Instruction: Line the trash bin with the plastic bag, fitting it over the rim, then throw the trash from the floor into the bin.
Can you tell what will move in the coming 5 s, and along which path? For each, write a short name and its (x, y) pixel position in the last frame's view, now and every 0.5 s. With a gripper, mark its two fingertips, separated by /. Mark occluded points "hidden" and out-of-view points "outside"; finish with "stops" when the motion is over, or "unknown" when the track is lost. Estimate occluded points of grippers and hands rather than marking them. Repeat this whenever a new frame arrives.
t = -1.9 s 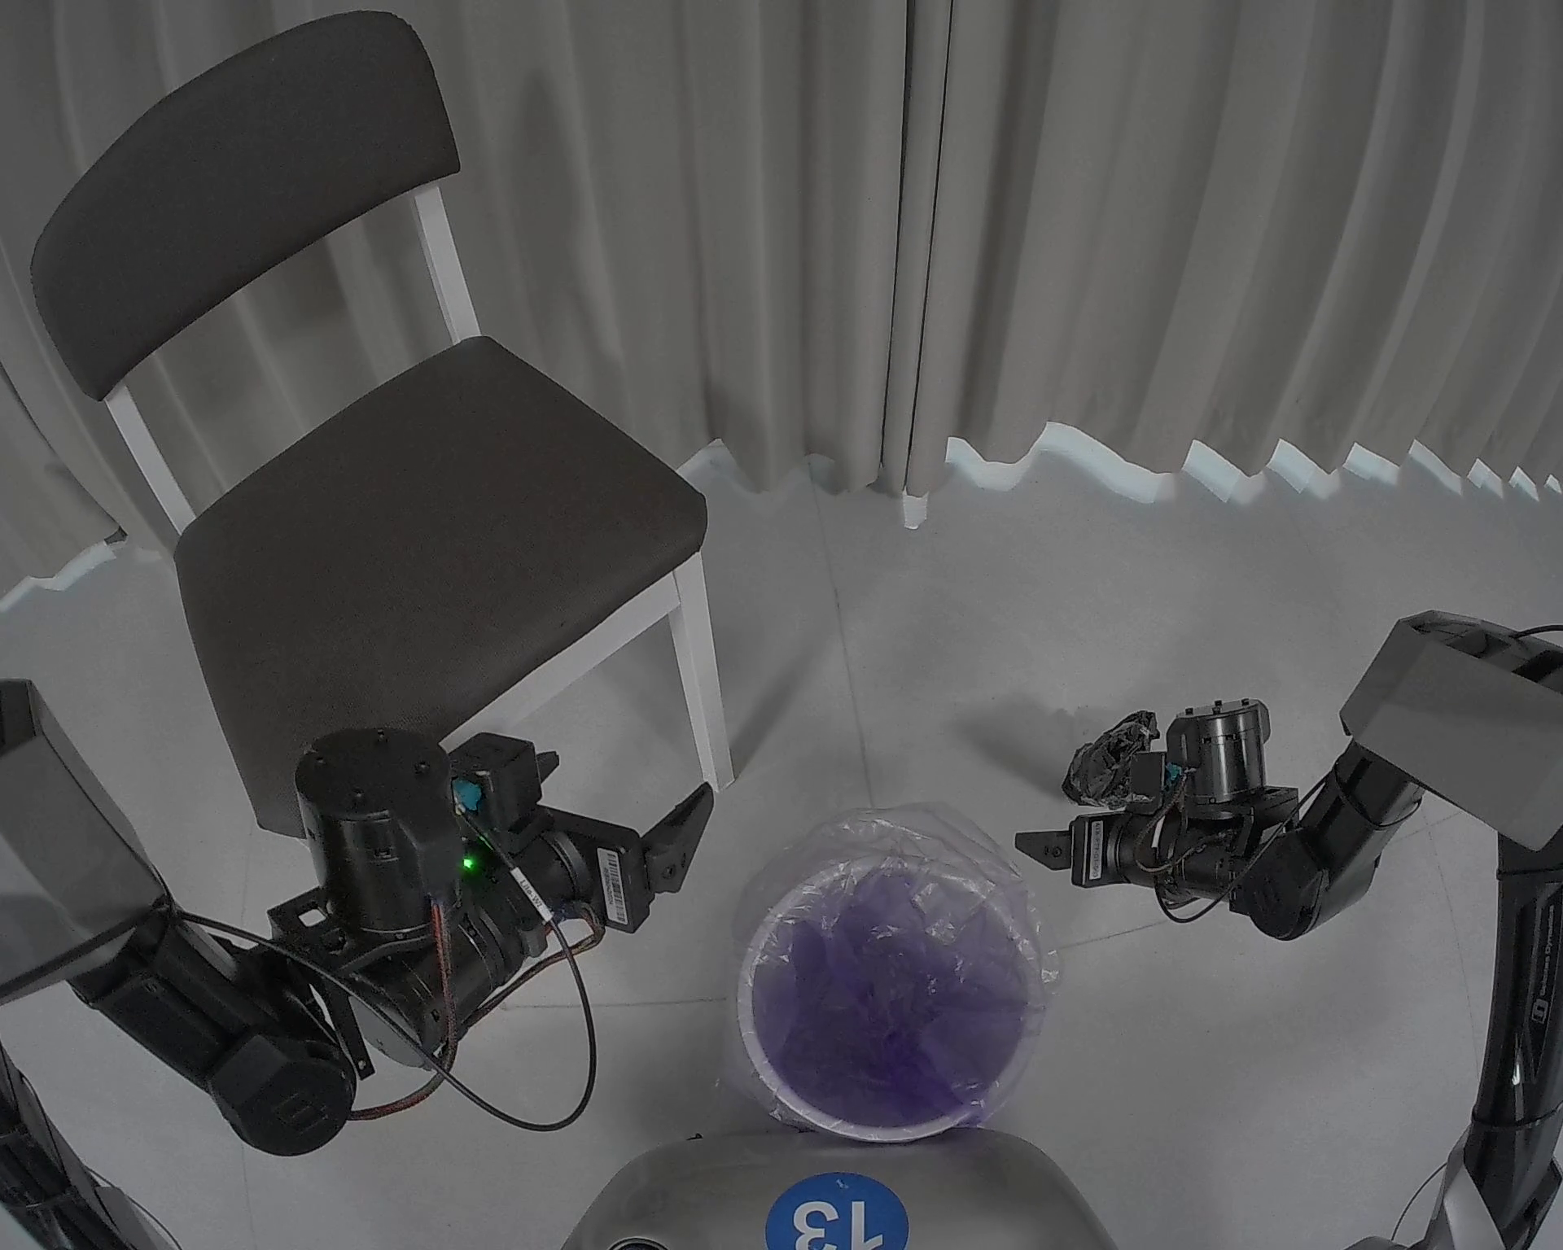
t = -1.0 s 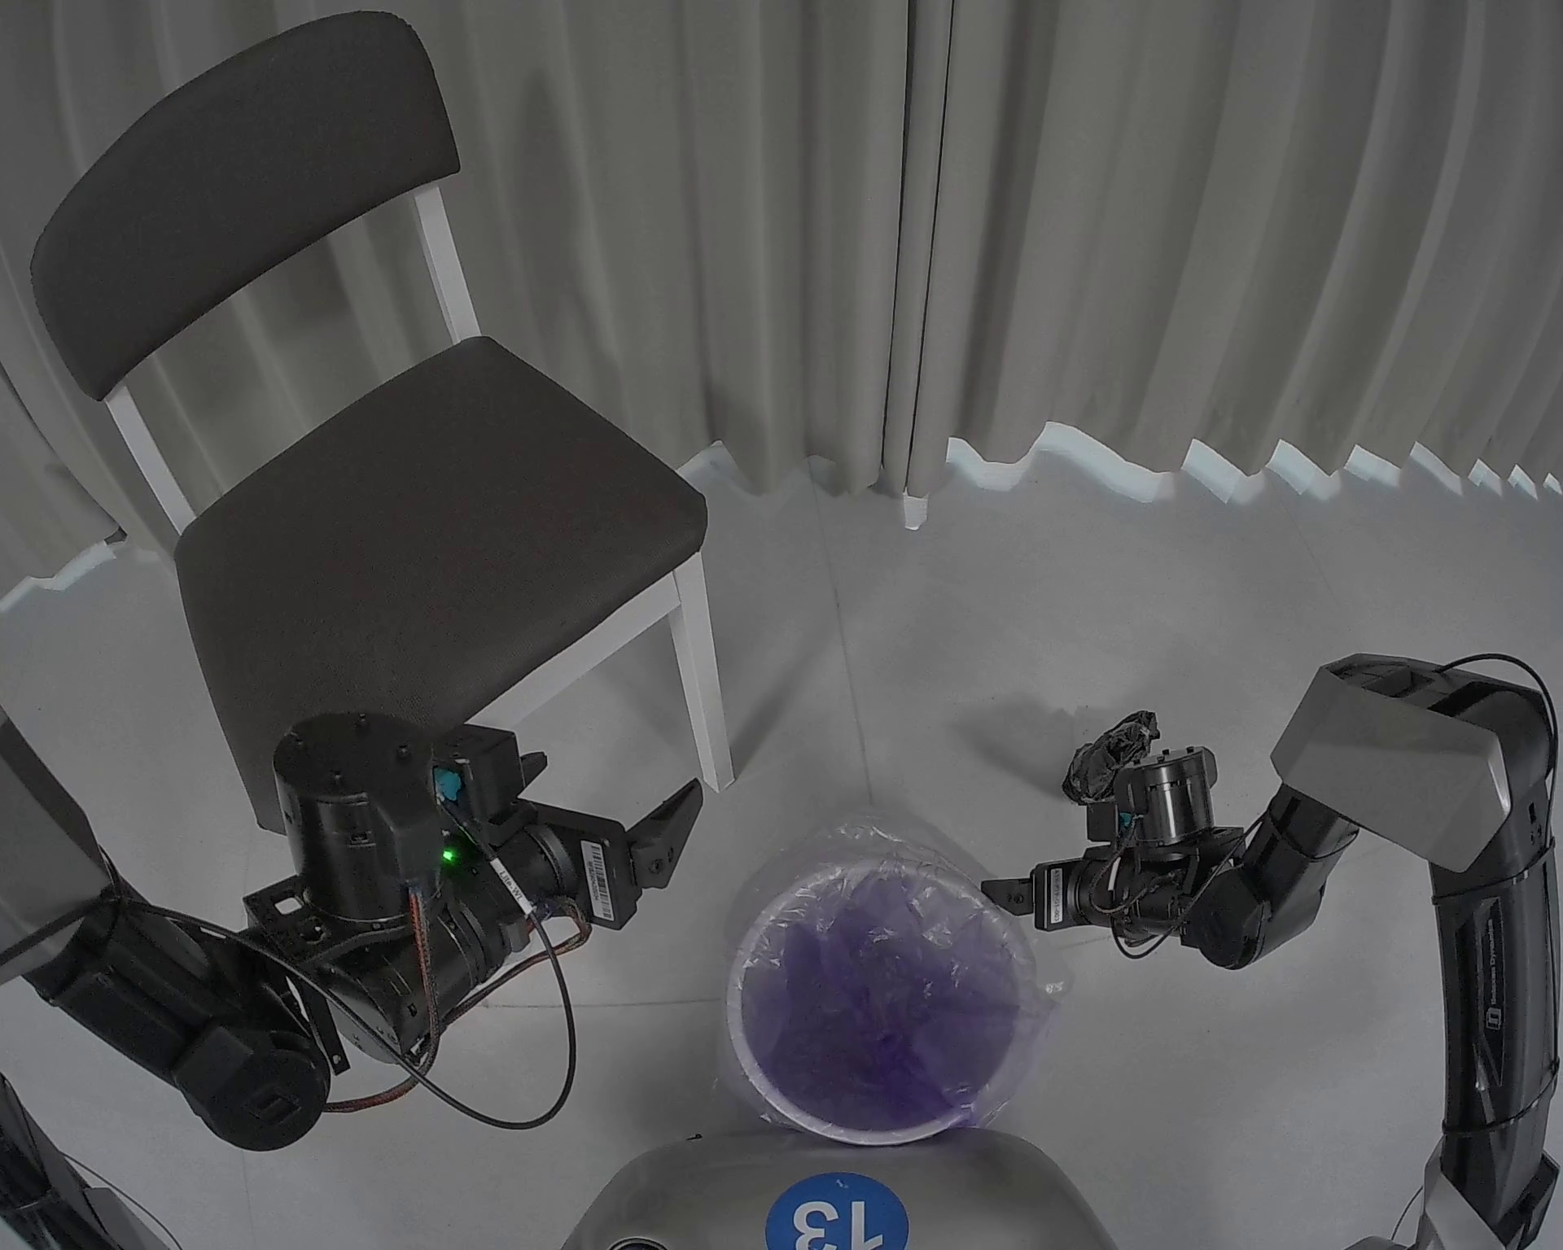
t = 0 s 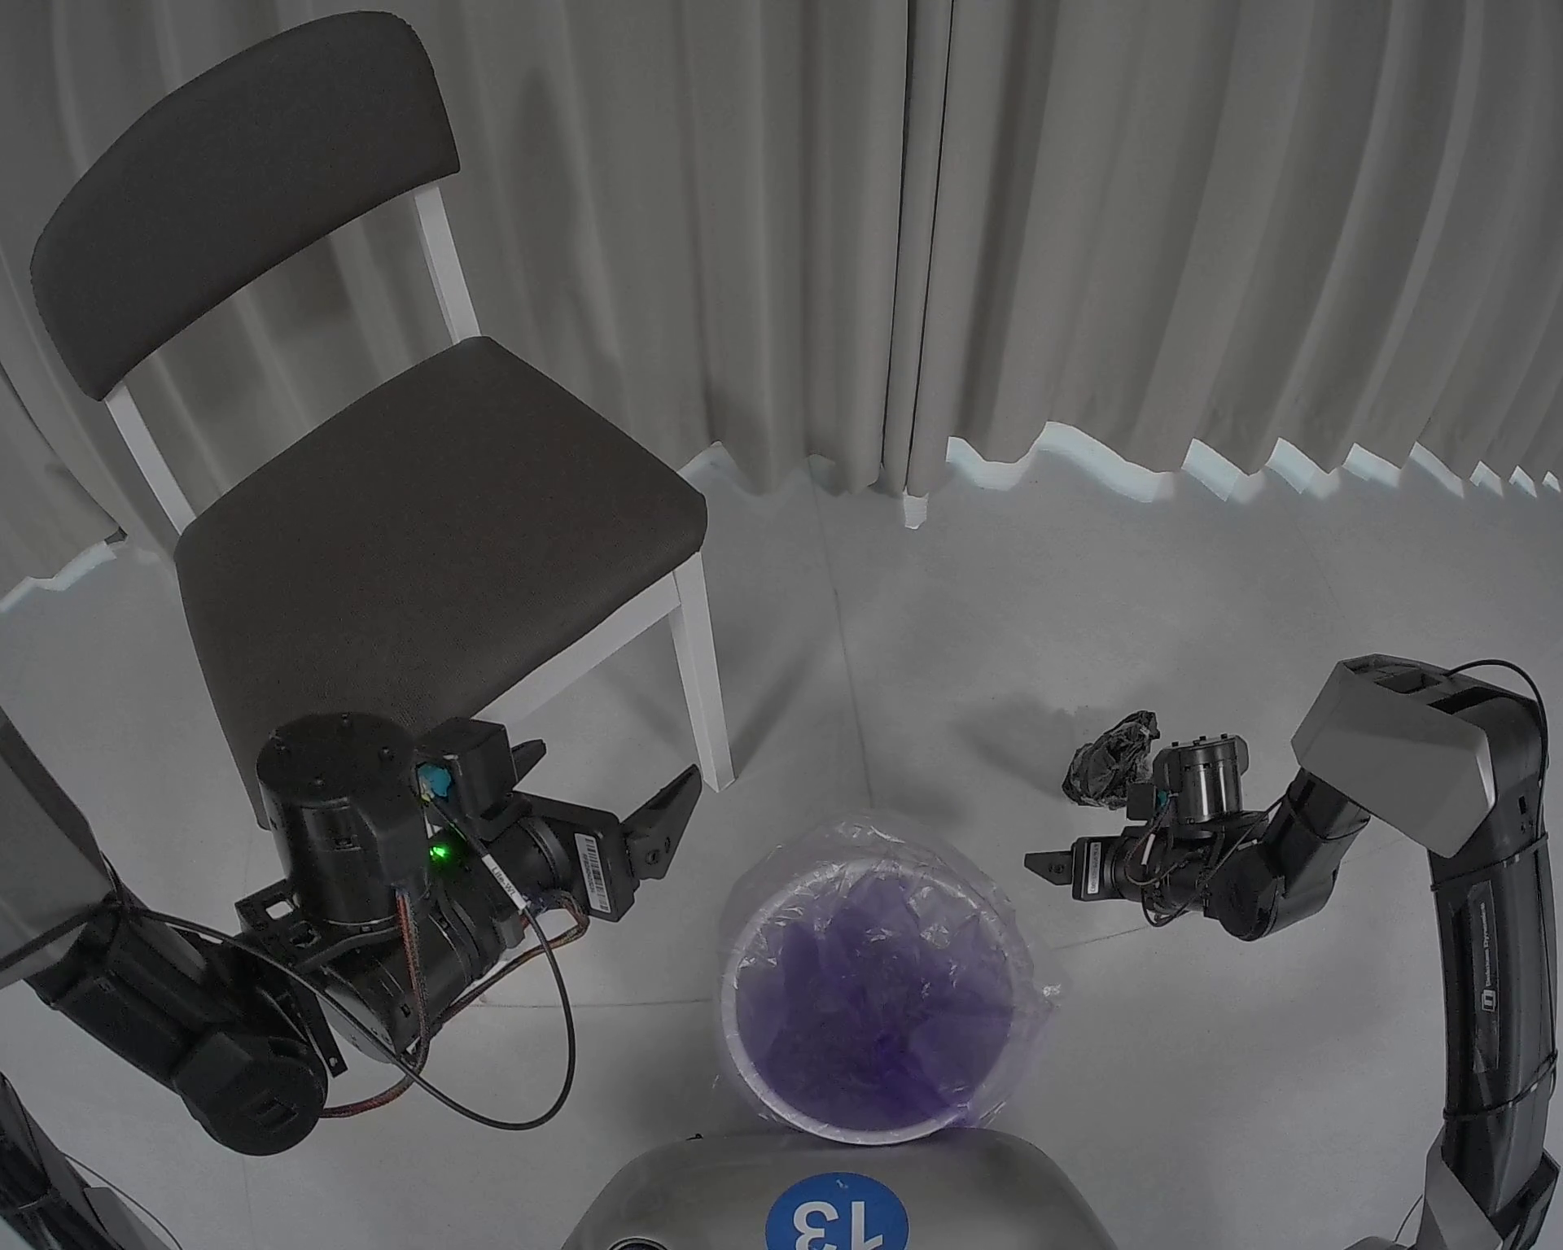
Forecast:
crumpled black plastic bag: (1111, 762) (1118, 768) (1125, 775) (1146, 787) (1144, 791) (1122, 796) (1101, 805) stops
round white-rimmed trash bin: (872, 998) (877, 998) (883, 998) (908, 996) (907, 996) (881, 997) (862, 998) stops
translucent purple bin liner: (879, 986) (885, 985) (890, 984) (916, 981) (914, 981) (888, 981) (867, 981) stops
robot's left gripper: (547, 755)/(694, 786) (554, 728)/(705, 759) (559, 726)/(708, 755) (568, 729)/(717, 762) (585, 728)/(738, 770) (573, 739)/(725, 787) stops
robot's right gripper: (1032, 863)/(1113, 861) (1073, 822)/(1151, 827) (1100, 793)/(1176, 802) (1124, 768)/(1199, 780) (1134, 761)/(1208, 773) (1139, 761)/(1212, 773) (1129, 742)/(1202, 755) (1089, 747)/(1165, 762) (1072, 758)/(1148, 775) (1066, 775)/(1143, 789) (1066, 793)/(1145, 807)

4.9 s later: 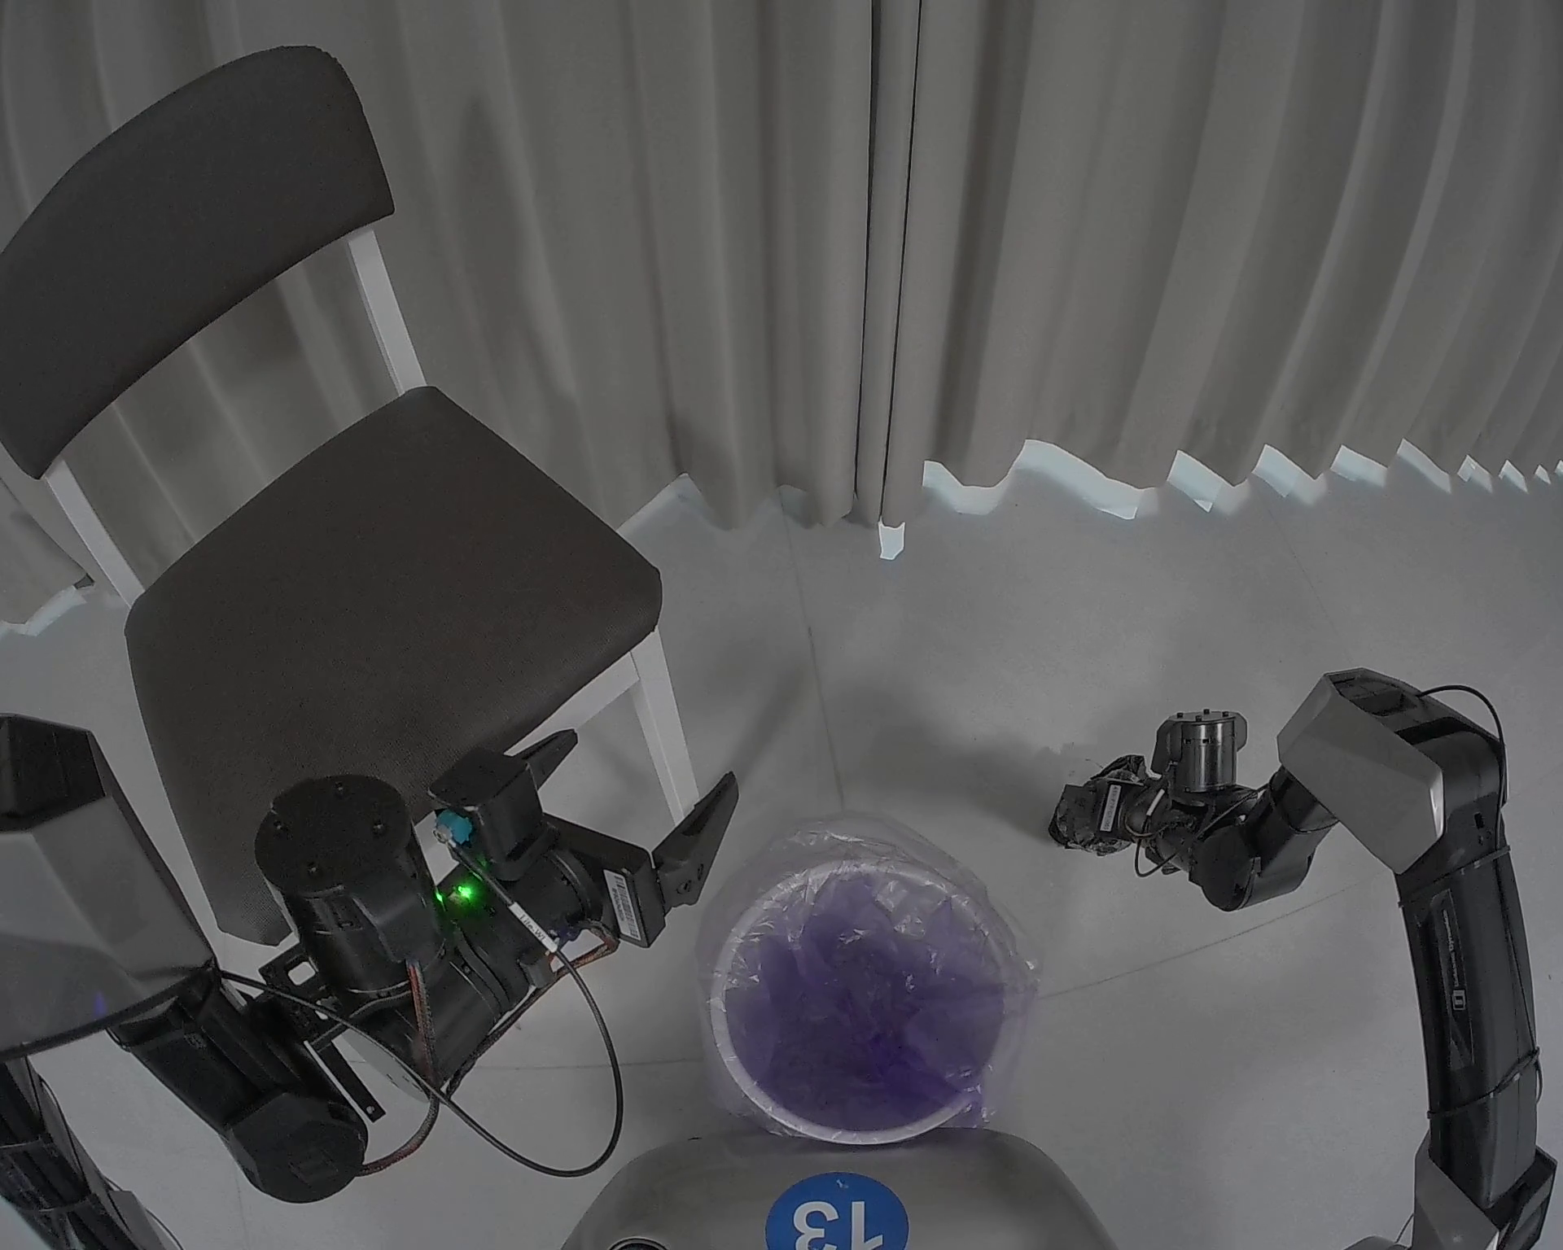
crumpled black plastic bag: (1101, 808) (1101, 808) (1101, 808) (1095, 790) (1077, 766) (1022, 713) (1003, 670) (1026, 649) (1000, 668) (998, 675) (997, 690)
round white-rimmed trash bin: (862, 998) (862, 998) (862, 998) (862, 998) (862, 998) (862, 998) (862, 998) (862, 998) (862, 980) (862, 949) (860, 903)
translucent purple bin liner: (867, 981) (867, 981) (867, 981) (867, 981) (867, 981) (867, 981) (867, 981) (867, 981) (867, 966) (867, 939) (865, 897)
robot's right gripper: (1067, 795)/(1146, 809) (1072, 793)/(1141, 805) (1107, 802)/(1111, 802) (1110, 791)/(1113, 792) (1102, 720)/(1106, 721) (1061, 647)/(1065, 648) (1039, 607)/(1045, 608) (1046, 595)/(1051, 596) (1045, 598)/(1050, 599) (1040, 611)/(1045, 612) (1024, 634)/(1029, 635)

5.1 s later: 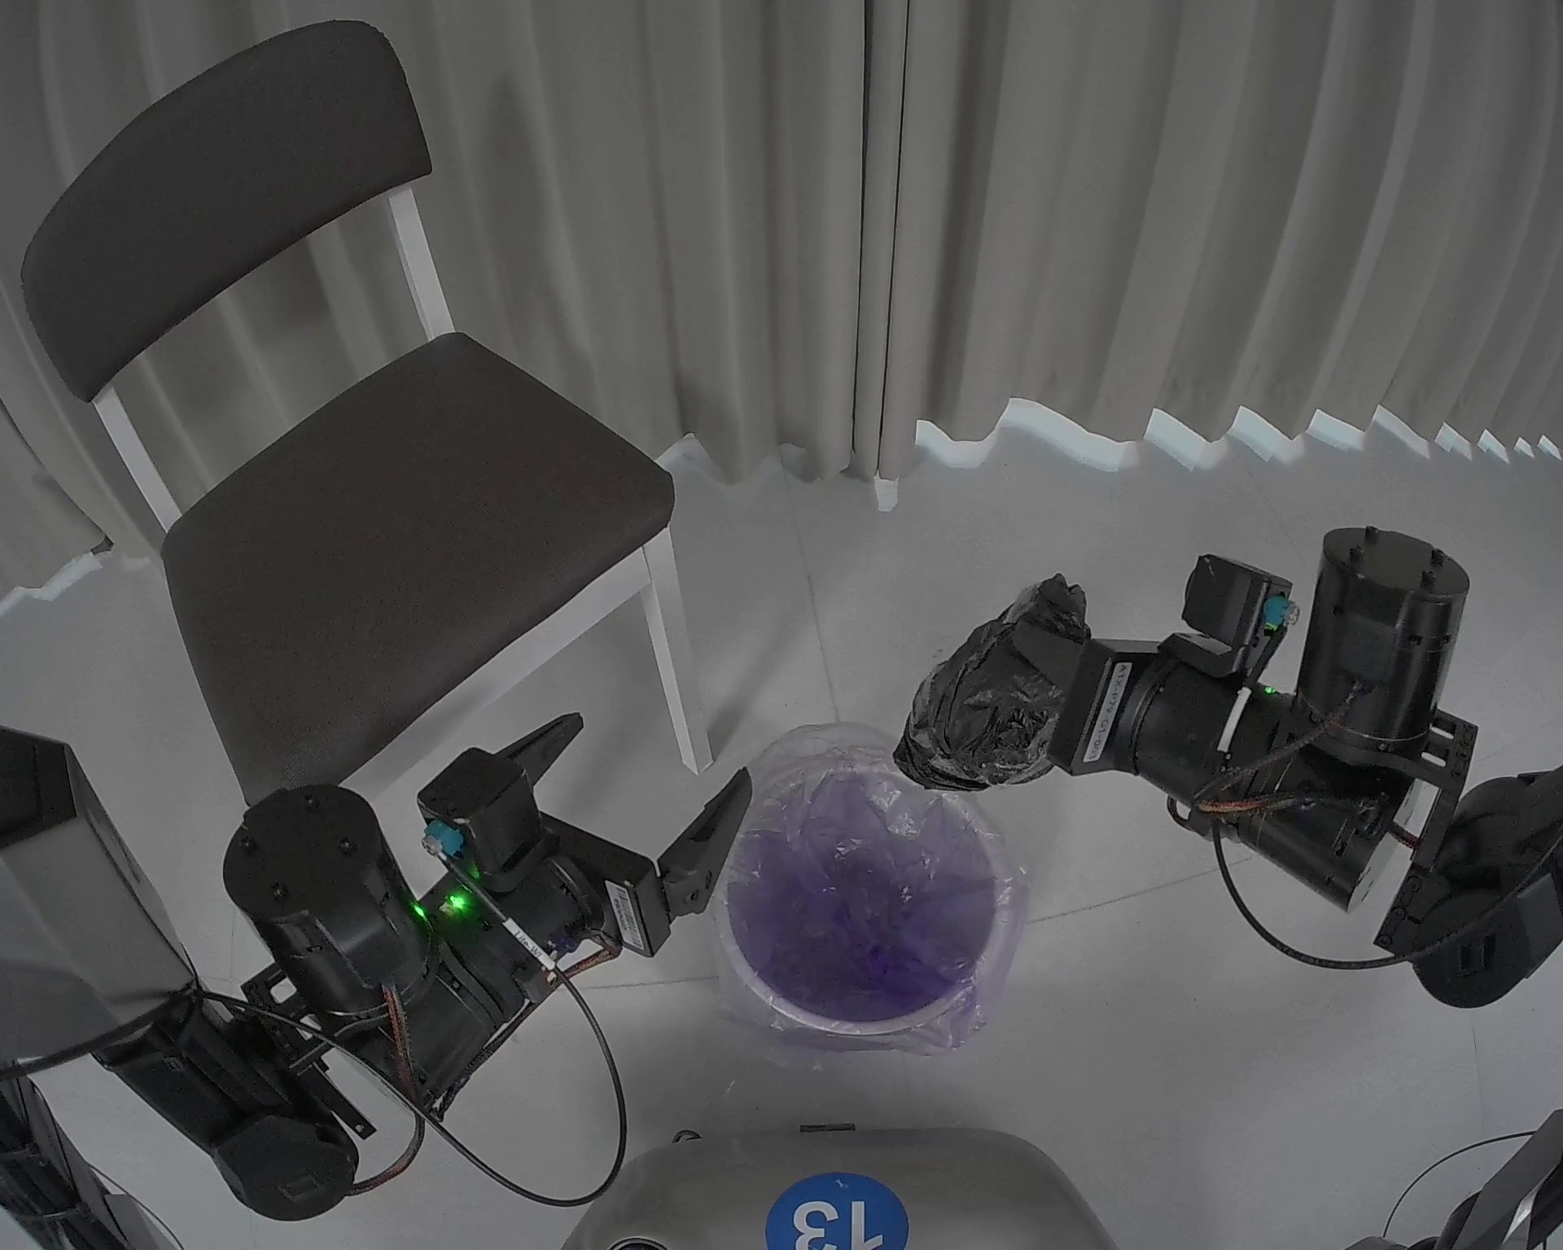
crumpled black plastic bag: (996, 693) (972, 796) (921, 789) (887, 735) (887, 792) (887, 849) (887, 906) (874, 914) (875, 919) (878, 922) (867, 915)
robot's left gripper: (584, 730)/(744, 790) (576, 720)/(737, 783) (569, 723)/(730, 788) (551, 700)/(717, 773) (537, 677)/(706, 750) (533, 669)/(703, 743) (525, 657)/(697, 731) (521, 649)/(694, 723) (516, 642)/(687, 717) stops
robot's right gripper: (1016, 645)/(1021, 645) (974, 732)/(980, 731) (948, 737)/(954, 735) (898, 707)/(904, 704) (875, 752)/(880, 750) (879, 803)/(884, 800) (890, 857)/(895, 854) (879, 878)/(884, 875) (869, 888)/(874, 885) (876, 901)/(886, 894) (824, 925)/(924, 863)

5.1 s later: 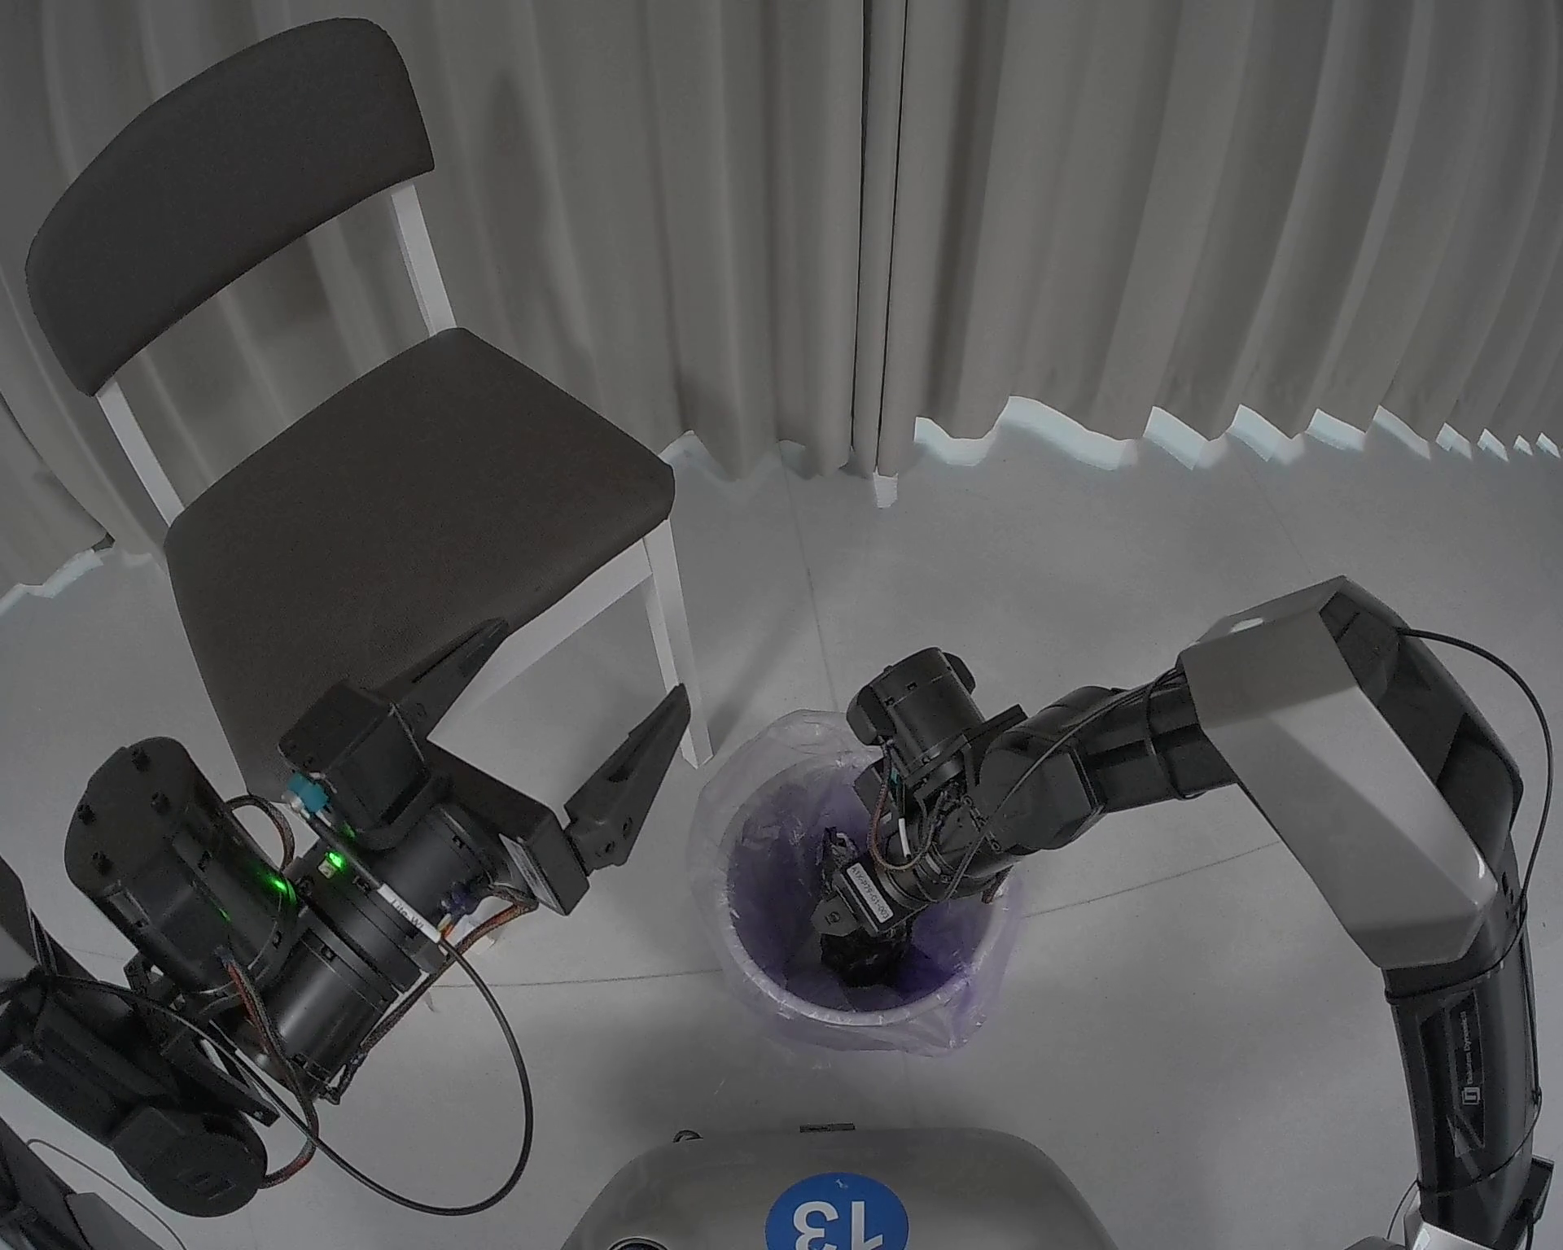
crumpled black plastic bag: (864, 913) (864, 911) (864, 911) (864, 911) (864, 912) (864, 941) (866, 959) (869, 953) stops
round white-rimmed trash bin: (860, 894) (860, 894) (860, 894) (860, 894) (860, 894) (861, 923) (863, 942) (866, 936) stops
translucent purple bin liner: (860, 884) (860, 884) (860, 884) (860, 884) (860, 885) (860, 914) (861, 933) stops
robot's left gripper: (512, 637)/(684, 712) (547, 687)/(713, 767) (648, 780)/(801, 850) (710, 741)/(853, 785) (690, 757)/(819, 783) (696, 775)/(824, 802) (690, 754)/(809, 780) (682, 762)/(793, 792) (672, 771)/(778, 800) (646, 785)/(749, 811) (644, 787)/(745, 810)
robot's right gripper: (825, 924)/(925, 862) (855, 863)/(965, 801) (976, 730)/(1102, 682) (1075, 666)/(1202, 639) (1199, 635)/(1311, 618) (1231, 617)/(1339, 603) (1282, 612)/(1378, 600) (1338, 562)/(1424, 559) (1345, 563)/(1430, 561) (1337, 589)/(1421, 580) (1331, 599)/(1415, 588)

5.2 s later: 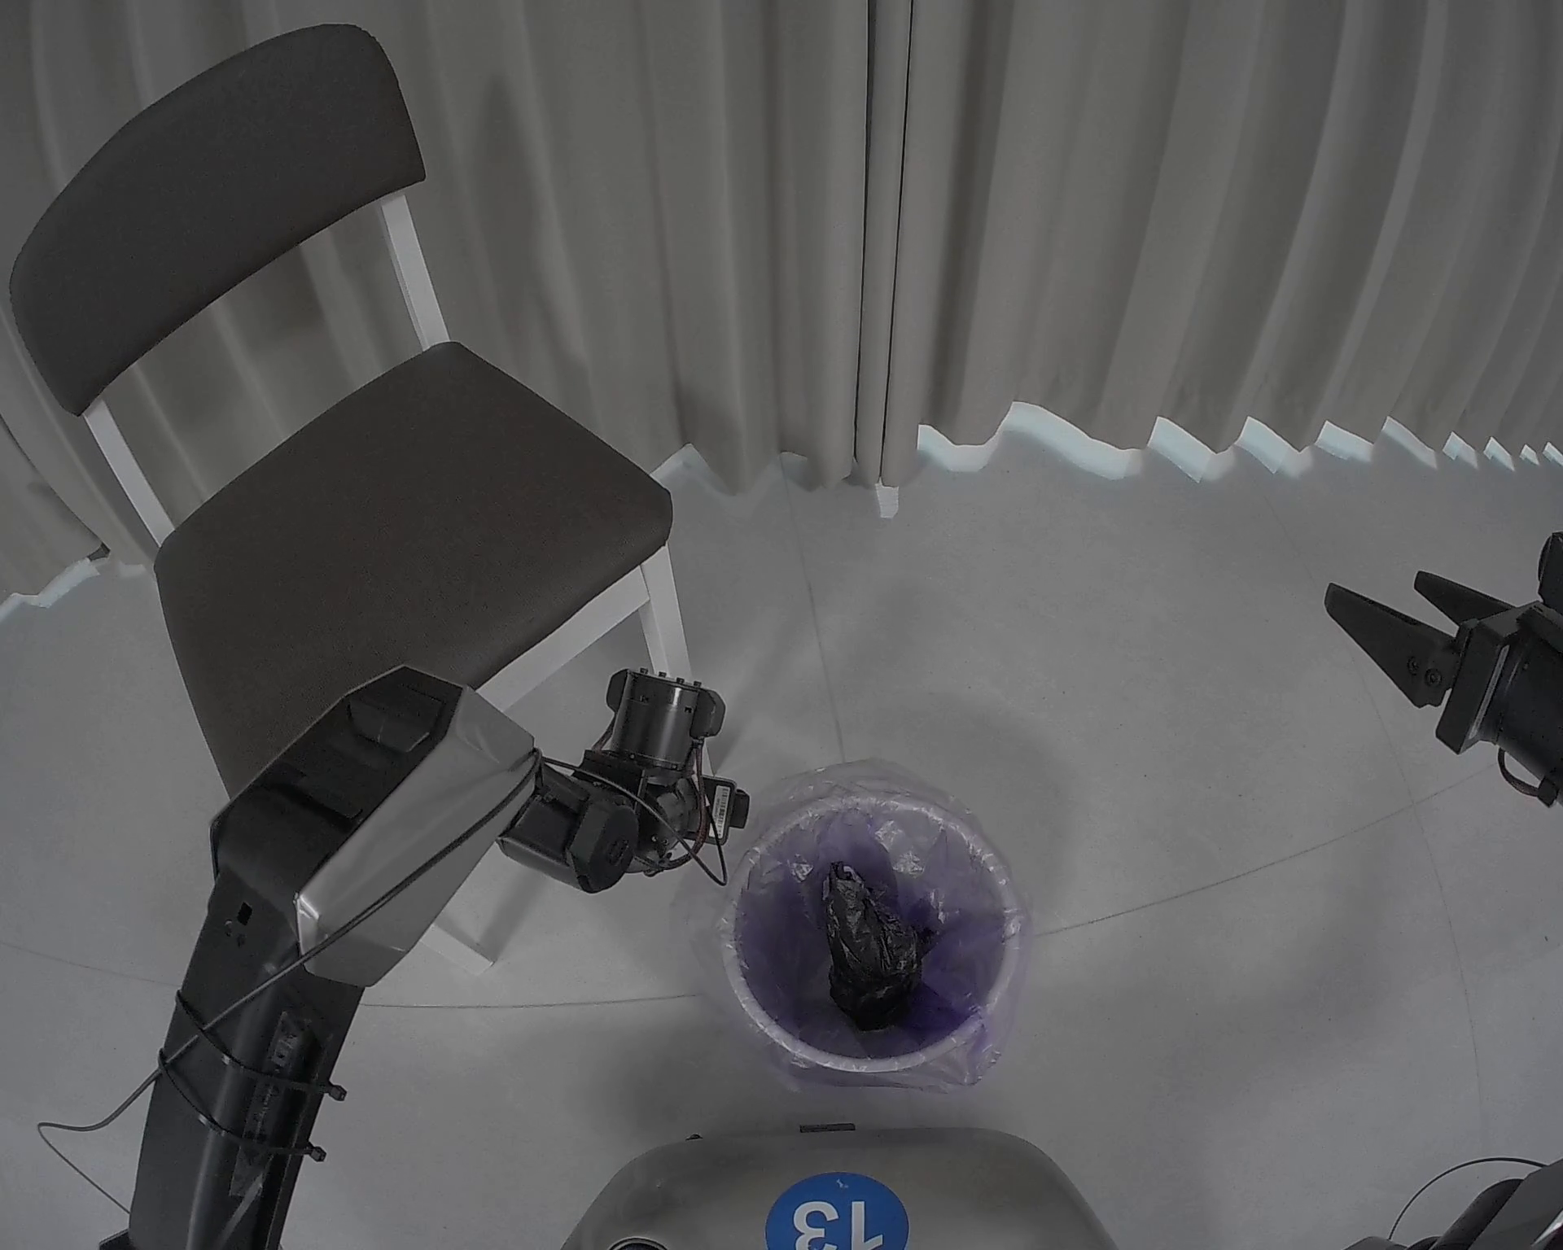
robot's left gripper: (631, 779)/(734, 801) (572, 838)/(682, 866) (566, 885)/(679, 918) (610, 879)/(715, 909) (618, 834)/(721, 859) (584, 785)/(693, 808) (651, 777)/(761, 803) (667, 791)/(771, 816) (661, 789)/(760, 809) (648, 762)/(752, 779) (671, 721)/(789, 744)
robot's right gripper: (1331, 599)/(1415, 589) (1326, 617)/(1412, 604) (1322, 637)/(1408, 621) (1327, 637)/(1412, 622) (1310, 661)/(1396, 644) (1284, 685)/(1373, 669) (1280, 690)/(1370, 674) (1274, 699)/(1364, 681) (1251, 739)/(1342, 716) (1235, 762)/(1326, 736) (1209, 785)/(1299, 760)

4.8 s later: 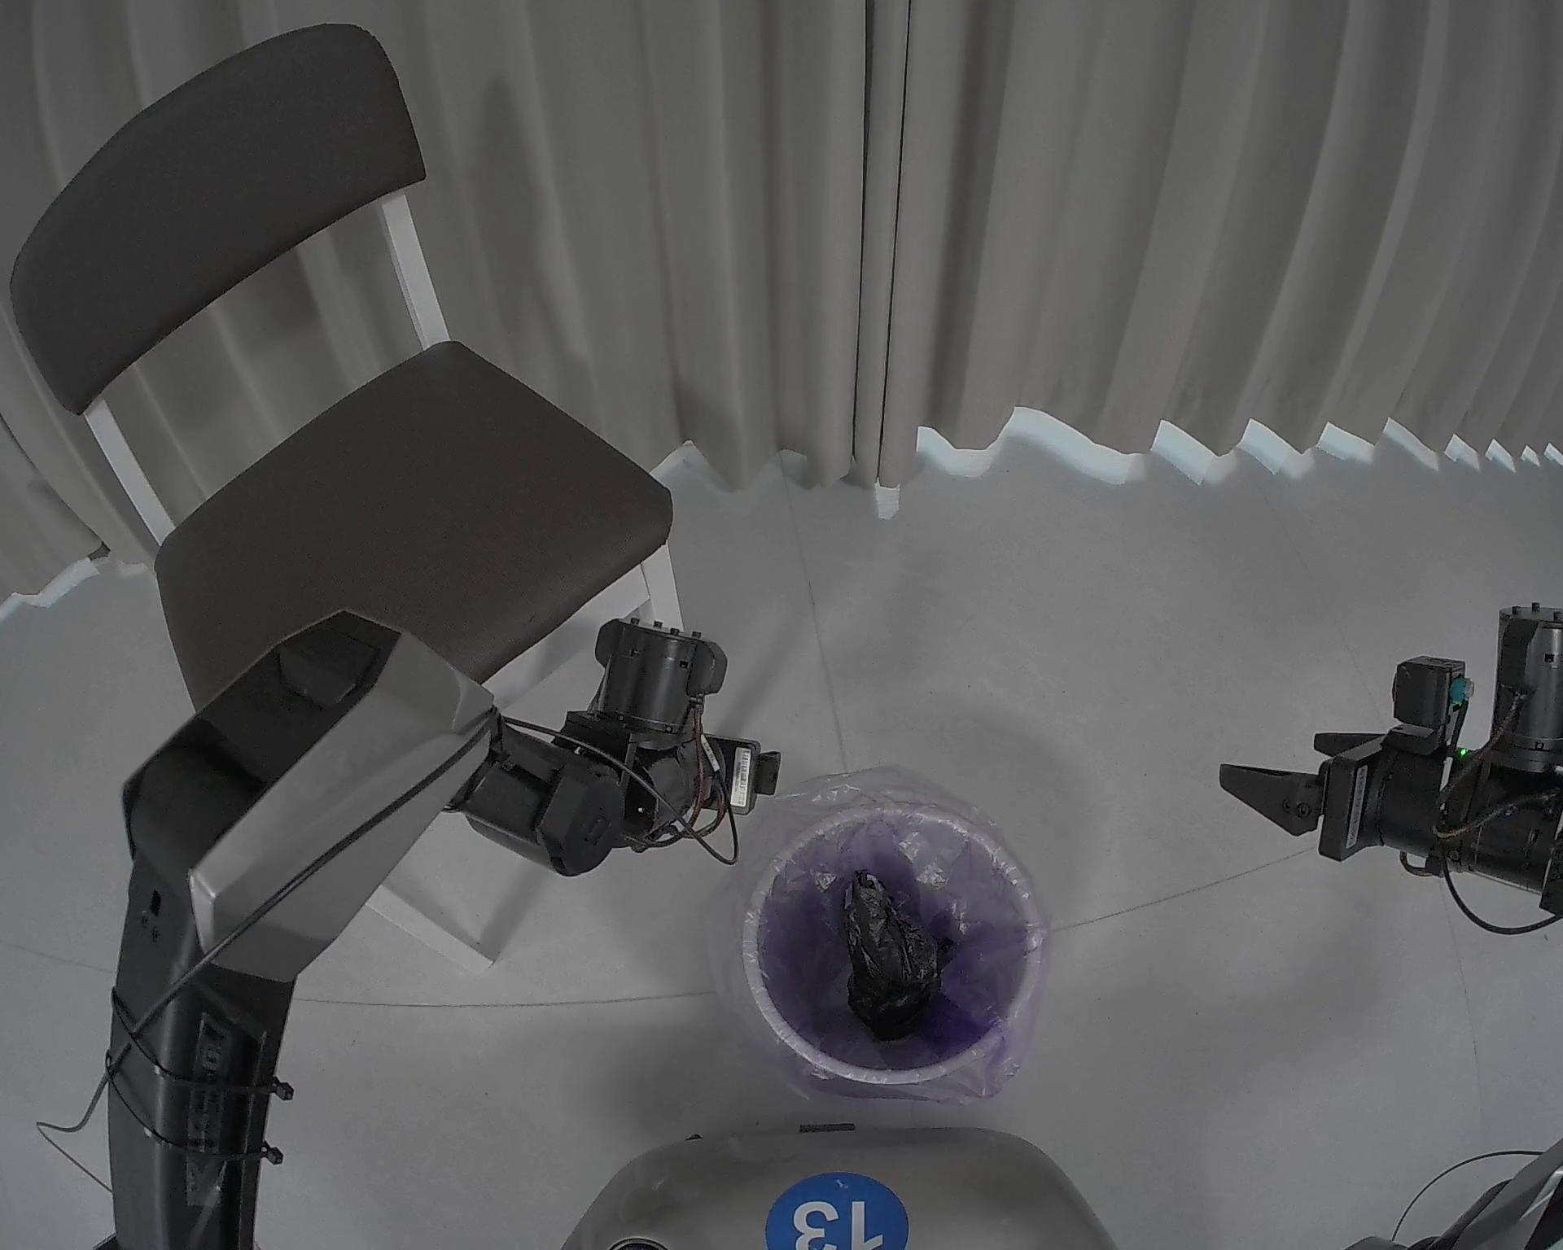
robot's left gripper: (663, 743)/(775, 763) (658, 675)/(788, 698) (591, 629)/(732, 646) (535, 600)/(678, 612) (521, 612)/(662, 623) (513, 609)/(654, 620) (525, 608)/(672, 625) (493, 612)/(638, 627) (320, 538)/(465, 540) (182, 425)/(328, 406) outside
robot's right gripper: (1222, 780)/(1313, 752) (1183, 812)/(1273, 789) (1119, 898)/(1207, 866) (1048, 983)/(1132, 936) (1032, 952)/(1115, 910) (1040, 851)/(1121, 825) (1112, 818)/(1194, 801) (1239, 692)/(1332, 676) (1393, 574)/(1492, 566) (1555, 419)/outside outside

